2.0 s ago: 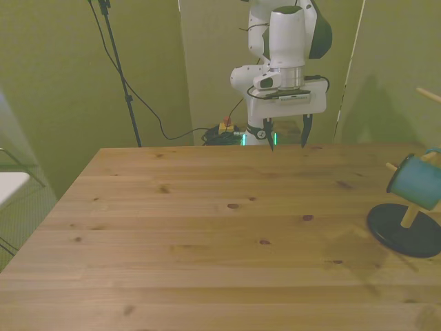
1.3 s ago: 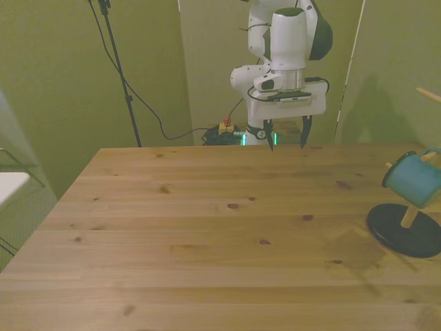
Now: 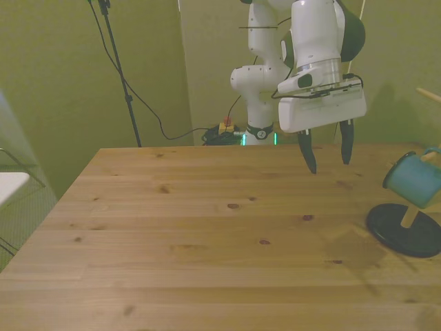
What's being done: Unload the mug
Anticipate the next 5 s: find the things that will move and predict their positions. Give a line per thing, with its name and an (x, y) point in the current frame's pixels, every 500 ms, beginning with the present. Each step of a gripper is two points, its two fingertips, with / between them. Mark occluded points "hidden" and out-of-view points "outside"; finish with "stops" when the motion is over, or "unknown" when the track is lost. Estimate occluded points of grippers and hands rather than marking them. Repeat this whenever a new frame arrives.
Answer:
gripper: (315, 169)/(345, 160) (335, 185)/(364, 173) (350, 184)/(378, 170) (356, 183)/(381, 168) (365, 183)/(384, 167) (377, 195)/(390, 175) (396, 208)/(400, 186) (416, 206)/(412, 184) (435, 204)/(427, 182) (433, 206)/(425, 185) (428, 202)/(424, 189)

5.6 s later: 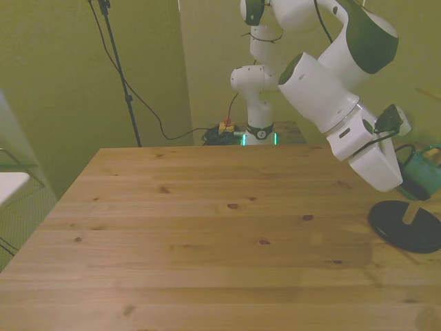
blue enamel mug: (418, 172) (418, 168) (418, 158) (414, 147) (404, 137) (350, 149) (325, 160) (315, 173) (317, 187) (317, 194) (308, 196)
gripper: (423, 196)/(422, 193) (425, 190)/(425, 190) (431, 179)/(431, 179) (425, 166)/(425, 166) (401, 162)/(401, 162) (339, 172)/(339, 172) (310, 182)/(310, 182) (295, 188)/(295, 188) (301, 200)/(301, 200) (302, 208)/(302, 208) (297, 210)/(297, 210)

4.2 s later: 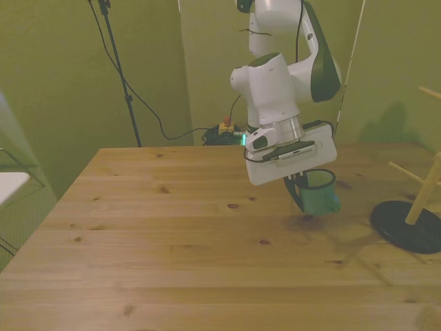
blue enamel mug: (318, 192) (316, 195) (300, 197) (284, 198) (281, 198) (279, 198) (278, 198) (279, 197) (281, 195) (281, 191) (281, 190)
gripper: (303, 206)/(303, 206) (302, 209)/(302, 209) (293, 212)/(293, 212) (267, 205)/(267, 205) (265, 198)/(265, 198) (240, 193)/(263, 202) (238, 192)/(266, 202) (239, 194)/(268, 202) (241, 191)/(270, 197) (243, 187)/(271, 193) (244, 179)/(274, 183)

